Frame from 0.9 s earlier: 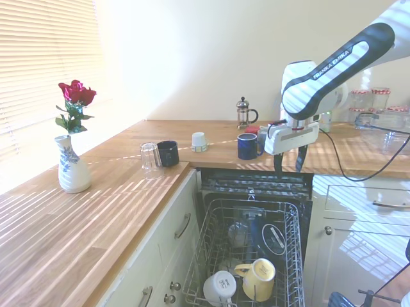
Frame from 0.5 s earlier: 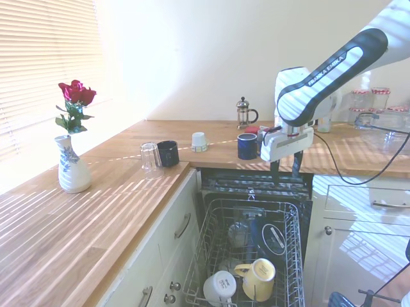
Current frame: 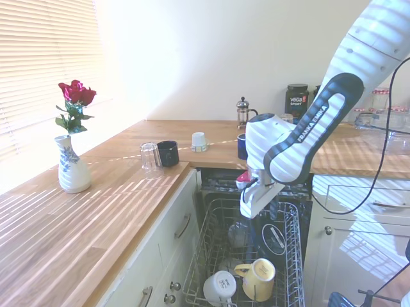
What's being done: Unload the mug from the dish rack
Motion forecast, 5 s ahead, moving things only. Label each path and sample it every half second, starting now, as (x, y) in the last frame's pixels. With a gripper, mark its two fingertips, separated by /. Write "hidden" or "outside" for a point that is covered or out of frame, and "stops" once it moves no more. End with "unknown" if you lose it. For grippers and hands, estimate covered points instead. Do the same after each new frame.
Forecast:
yellow mug: (258, 279) (258, 279) (258, 279) (258, 280) (264, 280) (267, 278) (265, 272) (264, 242) (263, 207) (274, 179) (284, 151)
gripper: (272, 220)/(259, 235) (258, 250)/(251, 270) (252, 264)/(249, 284) (248, 268)/(246, 289) (252, 273)/(249, 288) (251, 277)/(250, 284) (249, 272)/(248, 275) (245, 251)/(244, 252) (248, 209)/(247, 210) (267, 159)/(267, 160) (273, 148)/(273, 149)

